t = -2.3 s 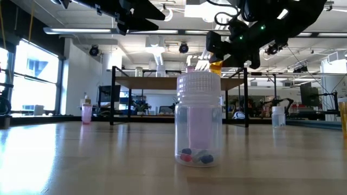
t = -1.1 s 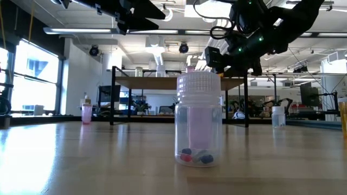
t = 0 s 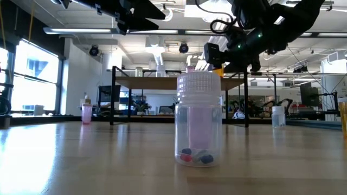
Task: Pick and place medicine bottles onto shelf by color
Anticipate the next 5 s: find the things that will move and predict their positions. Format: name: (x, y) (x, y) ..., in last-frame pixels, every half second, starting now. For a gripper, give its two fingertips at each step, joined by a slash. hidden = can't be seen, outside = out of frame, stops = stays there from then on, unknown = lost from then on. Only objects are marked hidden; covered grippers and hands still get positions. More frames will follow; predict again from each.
robot's left gripper: (159, 27)/(165, 18) (159, 27)/(165, 18) (159, 27)/(165, 18) (159, 28)/(165, 19) (155, 36)/(160, 27) (137, 43)/(136, 29) (147, 26)/(146, 10) (147, 29)/(145, 15) (144, 39)/(147, 33) (144, 44)/(149, 40) (145, 47)/(150, 44)
robot's right gripper: (208, 70)/(221, 72) (206, 70)/(218, 72) (206, 65)/(221, 67) (206, 51)/(221, 54) (201, 35)/(213, 40) (198, 36)/(205, 44) (197, 36)/(205, 46) (203, 51)/(208, 55) (209, 63)/(209, 64) (213, 69)/(213, 69) (212, 70)/(212, 70)

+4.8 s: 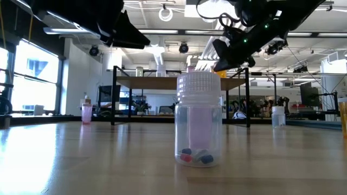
robot's left gripper: (145, 46)/(150, 43) (146, 47)/(151, 42) (142, 45)/(142, 44) (93, 64)/(96, 65) (87, 72)/(91, 70) (96, 64)/(98, 56) (96, 63)/(98, 56) (97, 62)/(99, 53) (97, 62)/(99, 52) stops
robot's right gripper: (214, 71)/(214, 71) (211, 58)/(211, 58) (218, 34)/(217, 42) (225, 34)/(222, 46) (227, 21)/(219, 35) (214, 9)/(202, 28) (217, 27)/(195, 43) (214, 58)/(190, 64) (220, 74)/(195, 78) (222, 85)/(196, 87) (212, 88)/(189, 89)

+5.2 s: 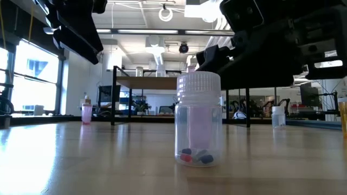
purple pill bottle: (200, 120) (200, 120) (191, 85) (183, 50) (184, 28) (193, 29) (194, 50) (193, 60) (193, 66) stops
robot's left gripper: (97, 62)/(101, 51) (97, 62)/(101, 51) (97, 62)/(101, 51) (98, 62)/(101, 51) (111, 53)/(116, 47) (119, 45)/(125, 39) (122, 41)/(126, 38) (130, 33)/(131, 28) (133, 29)/(134, 25) stops
robot's right gripper: (210, 87)/(188, 89) (208, 104)/(187, 104) (202, 103)/(190, 103) (175, 38)/(172, 41) (183, 20)/(185, 22) (192, 23)/(195, 24) (192, 44)/(195, 45) (187, 64)/(191, 65) (188, 66)/(191, 67) (188, 66)/(192, 67) (189, 66)/(195, 67)

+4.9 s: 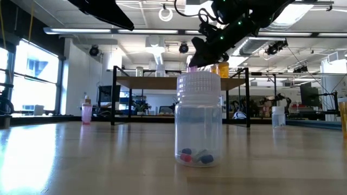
robot's left gripper: (134, 28)/(133, 26) (134, 28)/(133, 26) (134, 31)/(134, 30) (151, 53)/(154, 48) (176, 82)/(182, 81) (198, 105)/(208, 106) (210, 102)/(223, 100) (210, 102)/(221, 101) (210, 106)/(218, 105) (212, 106)/(216, 105) (215, 98)/(219, 97)
robot's right gripper: (189, 66)/(195, 67) (187, 62)/(194, 63) (193, 43)/(199, 46) (205, 26)/(210, 30) stops

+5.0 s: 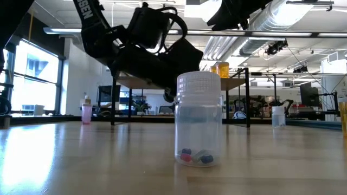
pale green pill bottle: hidden hidden (152, 47) (139, 59) (137, 68) stops
robot's left gripper: (215, 98)/(219, 97) (195, 60)/(198, 57) (154, 39)/(157, 37) (136, 54)/(141, 53) (137, 64)/(141, 63) (137, 66)/(141, 65) (136, 66)/(142, 65) (135, 58)/(144, 57) (139, 35)/(145, 31) (141, 25)/(141, 17) (135, 35)/(134, 26)
robot's right gripper: (208, 25)/(212, 30) (207, 25)/(212, 30) (207, 25)/(212, 30) (207, 24)/(212, 30) (207, 25)/(212, 30) (207, 24)/(212, 30) (207, 24)/(212, 30) (207, 25)/(212, 30) (207, 20)/(209, 28) outside/(207, 14) outside/(200, 17)

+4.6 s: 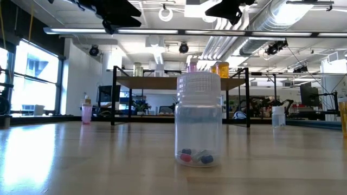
clear bottle with colored capsules: (198, 119) (198, 119) (198, 119) (198, 119) (198, 119) (198, 119) (189, 101) (166, 61) (154, 38) (159, 40) (163, 41)
robot's left gripper: (141, 24)/(141, 15) (134, 37)/(133, 27) (132, 37)/(130, 27) (132, 37)/(130, 27) (132, 37)/(130, 27) (132, 37)/(130, 27) (132, 37)/(130, 27) (132, 37)/(130, 27) (129, 47)/(129, 44) (126, 53)/(125, 51) (126, 53)/(125, 51)
robot's right gripper: outside/(206, 14) outside/(197, 16) outside/(181, 22) (201, 17)/(178, 55) (205, 53)/(179, 84) (200, 90)/(179, 108) (192, 92)/(183, 102) (153, 38)/(155, 51) (152, 23)/(156, 31) (162, 27)/(165, 30) (164, 27)/(168, 31)

